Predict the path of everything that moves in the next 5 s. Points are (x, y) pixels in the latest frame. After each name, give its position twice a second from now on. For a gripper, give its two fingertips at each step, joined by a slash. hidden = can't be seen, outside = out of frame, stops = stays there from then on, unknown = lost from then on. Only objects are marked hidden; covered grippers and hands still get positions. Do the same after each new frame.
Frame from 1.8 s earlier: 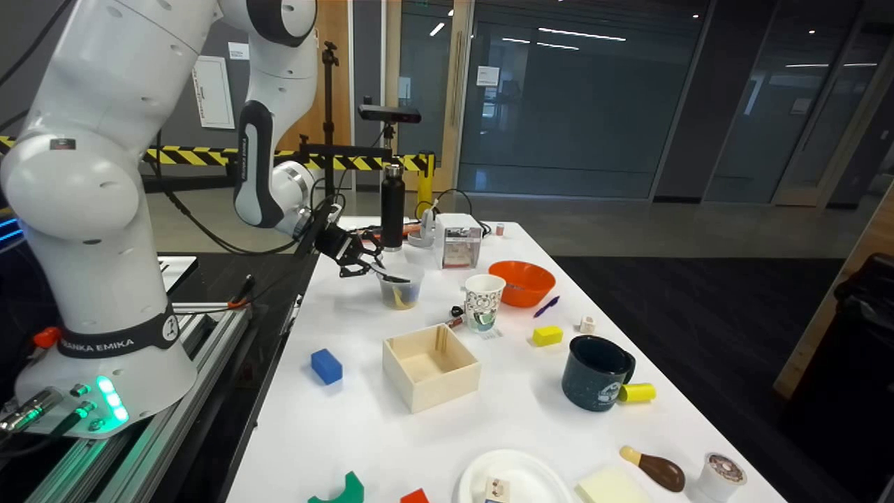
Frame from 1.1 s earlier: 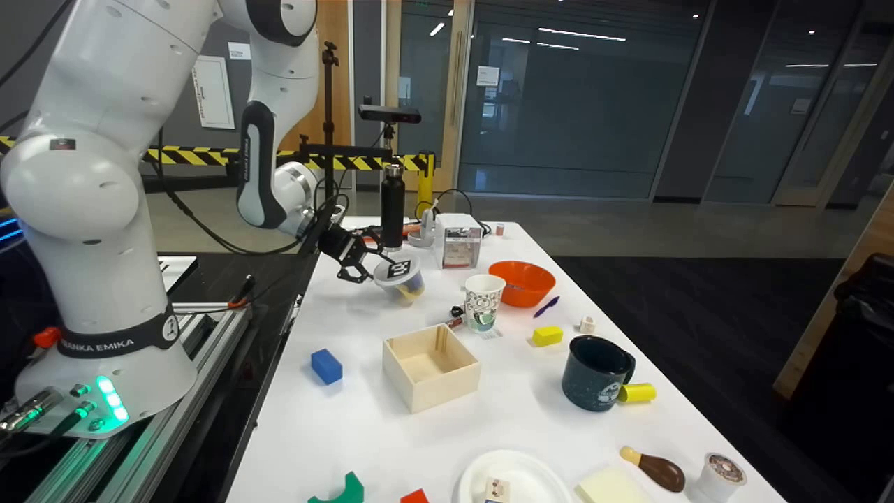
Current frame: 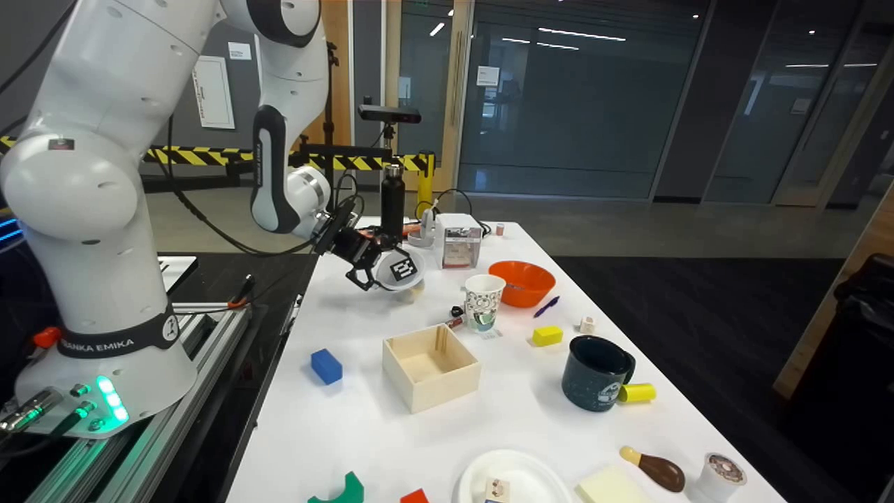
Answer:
clear lid with black label: (400, 270) (413, 265) (422, 264) stops
gripper: (408, 256)/(391, 287) (417, 249)/(403, 277) (425, 245)/(414, 267) (428, 238)/(414, 268) (435, 227)/(421, 257) (435, 220)/(422, 250) (425, 179)/(413, 211) (443, 178)/(425, 209) (473, 188)/(451, 217) (442, 197)/(421, 220) (438, 207)/(416, 228)

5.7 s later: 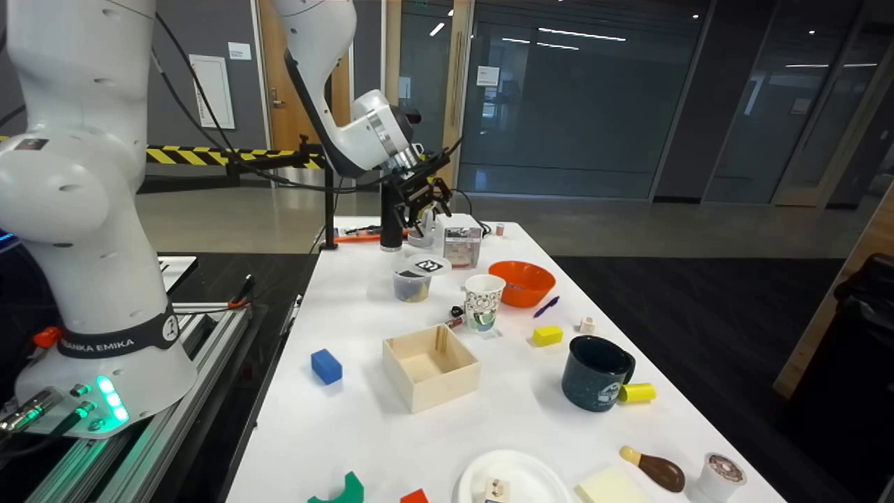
gripper: (449, 216)/(423, 235) (460, 219)/(432, 237) (455, 237)/(425, 252) (453, 237)/(422, 250) (457, 233)/(426, 246) (448, 239)/(416, 248) (440, 243)/(407, 245) (443, 250)/(410, 250) (451, 255)/(417, 255) (451, 259)/(419, 259) (446, 265)/(425, 265)

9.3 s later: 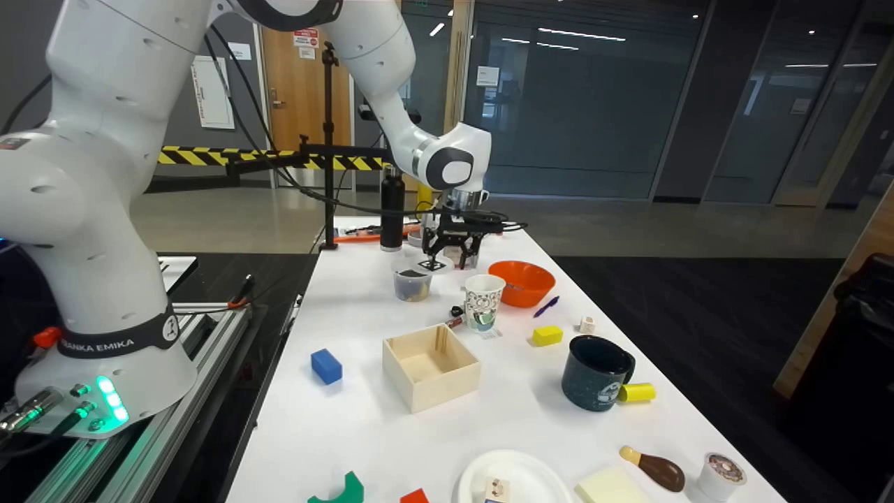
clear lid with black label: (430, 264) (434, 269) (438, 274) (440, 281) stops
gripper: (462, 268)/(434, 267) (455, 270)/(441, 269) (448, 270)/(447, 270) (454, 270)/(441, 270) (457, 261)/(429, 261) (442, 259)/(416, 260) (445, 268)/(421, 270) (453, 272)/(428, 275) (465, 269)/(440, 271) (462, 269)/(438, 271) (466, 274)/(442, 278)

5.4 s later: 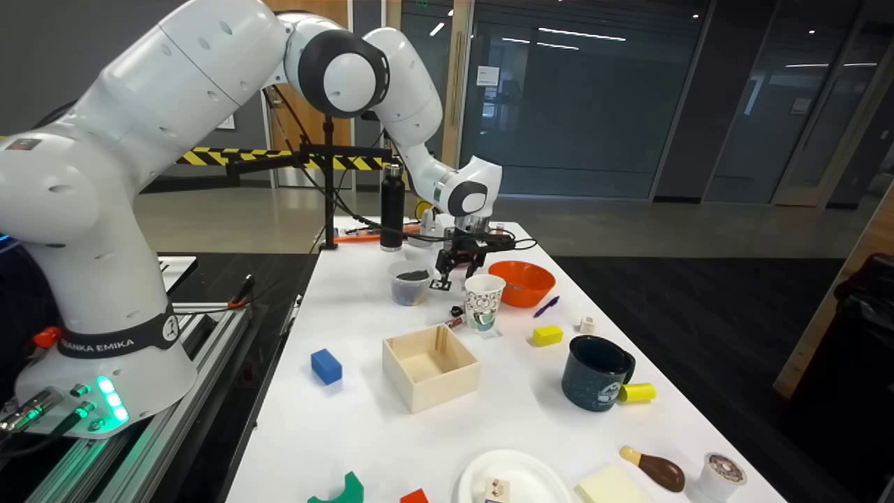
clear lid with black label: (440, 284) (443, 284) (442, 284) (445, 272) (447, 254) (440, 245) (432, 240) (418, 250) (406, 256) (400, 258) (400, 259)
gripper: (469, 279)/(445, 283) (464, 282)/(454, 284) (459, 281)/(457, 282) (462, 270)/(460, 270) (469, 244)/(467, 244) (465, 228)/(463, 228) (455, 234)/(453, 234) (443, 247)/(441, 247) (426, 253)/(424, 253) (419, 255)/(417, 255) (419, 257)/(417, 257)

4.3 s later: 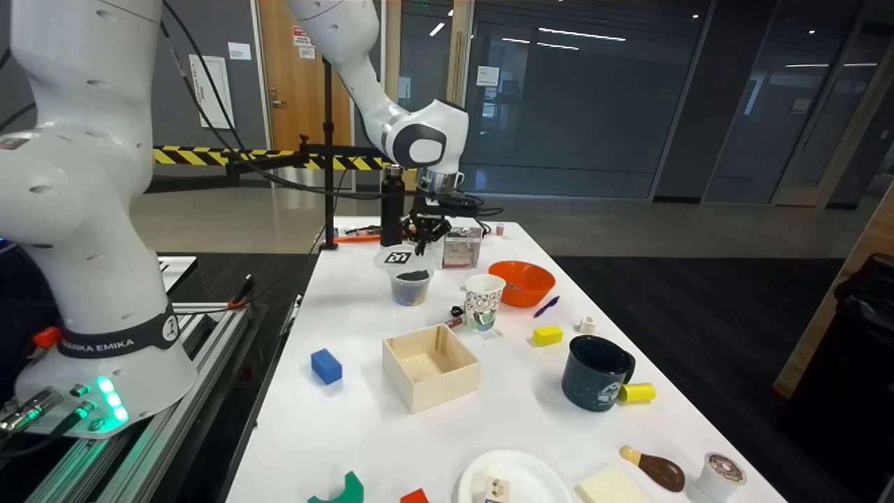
gripper: (421, 254)/(419, 254) (419, 256)/(417, 256) (420, 259)/(418, 259) (422, 259)/(420, 259) (428, 259)/(426, 259) (432, 260)/(430, 260) (431, 263)/(429, 263) (430, 265)/(428, 265) (429, 267)/(423, 266) (437, 265)/(415, 264) (448, 246)/(417, 247)

